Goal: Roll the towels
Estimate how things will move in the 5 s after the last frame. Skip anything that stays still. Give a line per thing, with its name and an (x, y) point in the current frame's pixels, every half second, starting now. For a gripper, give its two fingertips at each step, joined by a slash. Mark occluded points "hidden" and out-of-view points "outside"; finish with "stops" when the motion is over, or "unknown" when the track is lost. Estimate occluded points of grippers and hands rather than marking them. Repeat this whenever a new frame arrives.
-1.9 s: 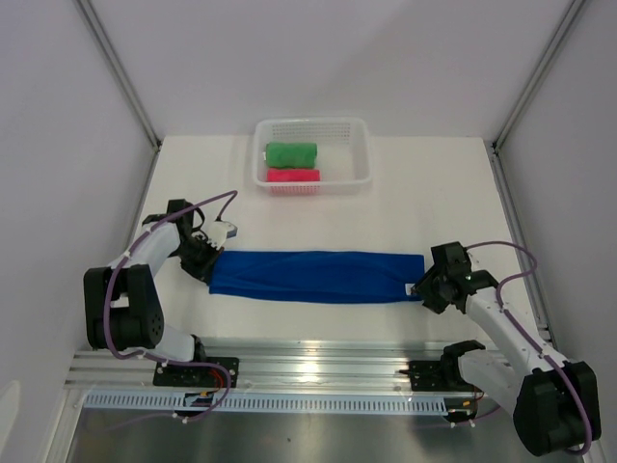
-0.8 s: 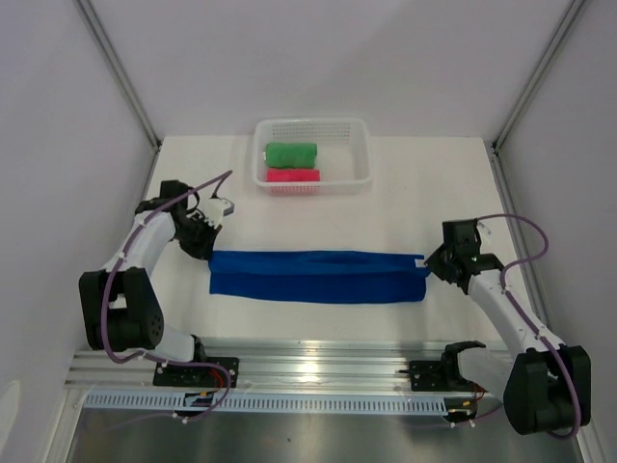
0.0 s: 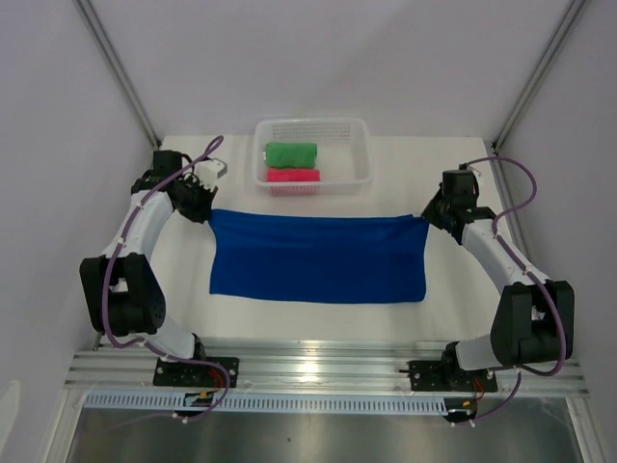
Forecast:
blue towel: (317, 258) (317, 269) (318, 274) stops
robot's left gripper: (211, 217)/(211, 217) (212, 238)/(212, 238) (211, 268)/(211, 268) (208, 270)/(208, 270) (208, 273)/(208, 273) (209, 274)/(209, 274) (209, 285)/(209, 285) (204, 290)/(209, 295) (200, 258)/(209, 264) (209, 259)/(221, 264) (221, 261)/(221, 261)
robot's right gripper: (428, 214)/(428, 214) (430, 234)/(430, 234) (426, 272)/(426, 272) (424, 280)/(424, 280) (423, 291)/(423, 291) (425, 293)/(425, 293) (425, 296)/(425, 296) (422, 292)/(430, 299) (423, 260)/(432, 266) (414, 263)/(423, 268) (414, 257)/(418, 260)

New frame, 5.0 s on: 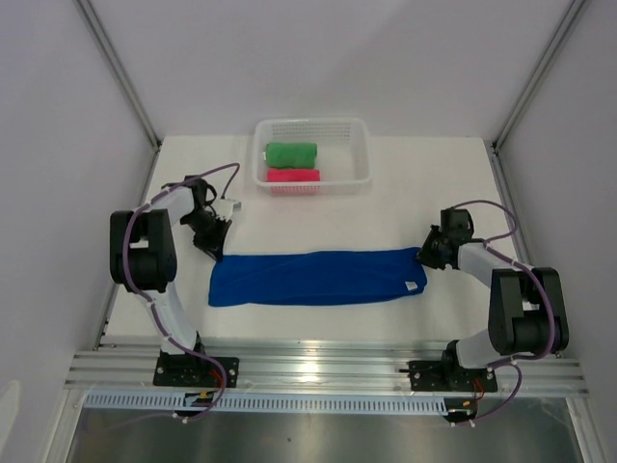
robot's left gripper: (222, 261)/(222, 261) (220, 250)/(220, 250) stops
robot's right gripper: (416, 258)/(418, 259) (415, 255)/(421, 258) (424, 271)/(436, 280) (413, 291)/(418, 296) (420, 298)/(420, 298) (422, 275)/(431, 281) (329, 276)/(333, 271) (321, 291)/(324, 285) (323, 290)/(325, 285) stops

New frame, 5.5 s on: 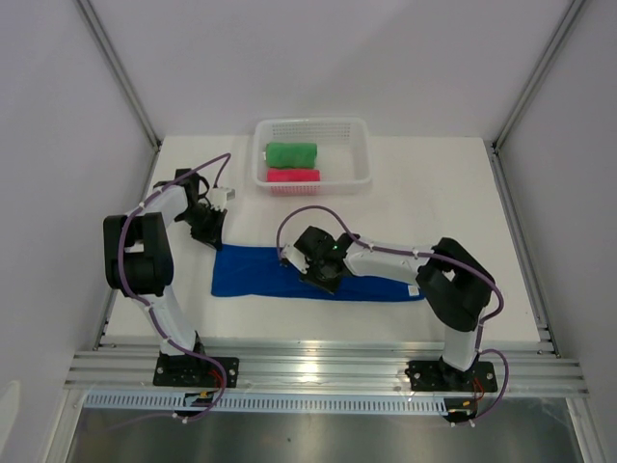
robot's left gripper: (221, 249)/(221, 249) (221, 249)/(221, 249) (221, 249)/(221, 249) (221, 249)/(221, 249) (221, 249)/(221, 249) (221, 249)/(221, 249) (219, 247)/(222, 248) (209, 237)/(218, 241) (213, 291)/(218, 303) (211, 290)/(214, 301) (209, 288)/(212, 299)
robot's right gripper: (327, 290)/(329, 283) (342, 292)/(344, 287) (345, 287)/(346, 286) (344, 286)/(344, 286) (341, 288)/(342, 285) (342, 286)/(342, 286) (339, 292)/(342, 286) (364, 257)/(376, 254) (438, 278)/(447, 288) (428, 281)/(435, 287) (423, 283)/(430, 289)

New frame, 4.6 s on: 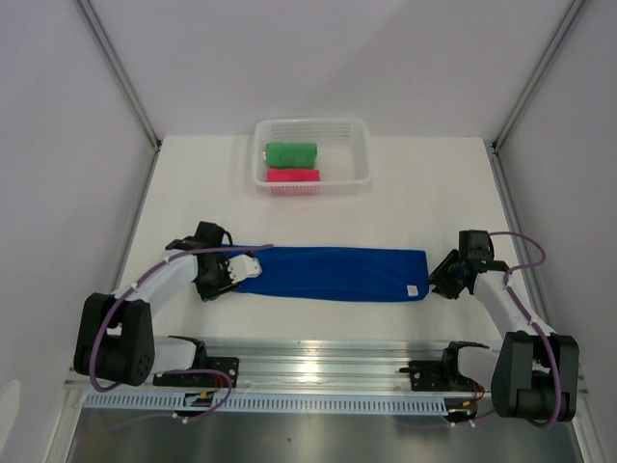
robot's left gripper: (211, 287)/(214, 298) (213, 276)/(217, 289) (210, 289)/(213, 304) (213, 286)/(214, 292) (216, 285)/(216, 285) (214, 284)/(214, 284) (214, 284)/(214, 284) (213, 283)/(213, 283) (209, 276)/(209, 276) (209, 276)/(209, 276) (209, 284)/(210, 285)

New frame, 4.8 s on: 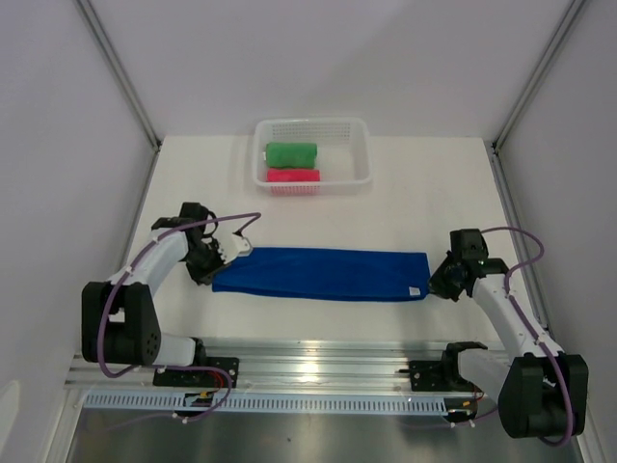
blue towel: (321, 274) (320, 274) (320, 271) (321, 265) (321, 263) (320, 263) (320, 263) (332, 265) (361, 267) (361, 266) (342, 266)
robot's left gripper: (210, 283)/(210, 283) (205, 280)/(208, 290) (224, 256)/(227, 261) (221, 251)/(225, 256) (223, 249)/(230, 254) (218, 244)/(226, 250) stops
robot's right gripper: (430, 289)/(430, 290) (433, 278)/(438, 281) (401, 263)/(401, 263) (404, 249)/(404, 249) (420, 240)/(430, 246) (416, 266)/(428, 275) (414, 262)/(420, 266) (424, 272)/(424, 272) (474, 259)/(474, 259) (419, 230)/(419, 230) (334, 243)/(334, 243)

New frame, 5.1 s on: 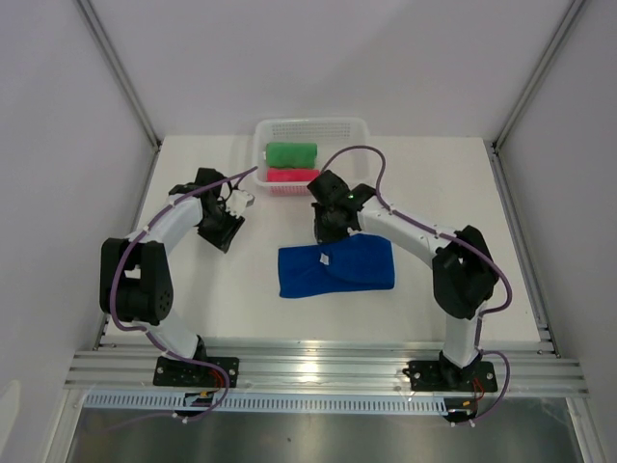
blue towel: (337, 266) (326, 268) (323, 270) (322, 271) (322, 271) (322, 271) (316, 278) (314, 279) (314, 277) stops
robot's left gripper: (218, 245)/(226, 251) (218, 245)/(227, 251) (227, 250)/(235, 255) (250, 242)/(259, 247) (276, 240)/(285, 246) (283, 253)/(284, 254) (277, 254)/(277, 254) (274, 253)/(274, 253) (269, 250)/(269, 250) (264, 238)/(270, 244) (254, 258)/(264, 264)
robot's right gripper: (322, 243)/(322, 243) (303, 256)/(303, 256) (290, 270)/(293, 270) (281, 266)/(295, 262) (374, 270)/(387, 272) (371, 276)/(373, 277) (359, 290)/(369, 293) (364, 258)/(373, 261) (366, 257)/(366, 257) (366, 255)/(370, 258) (366, 253)/(371, 256)

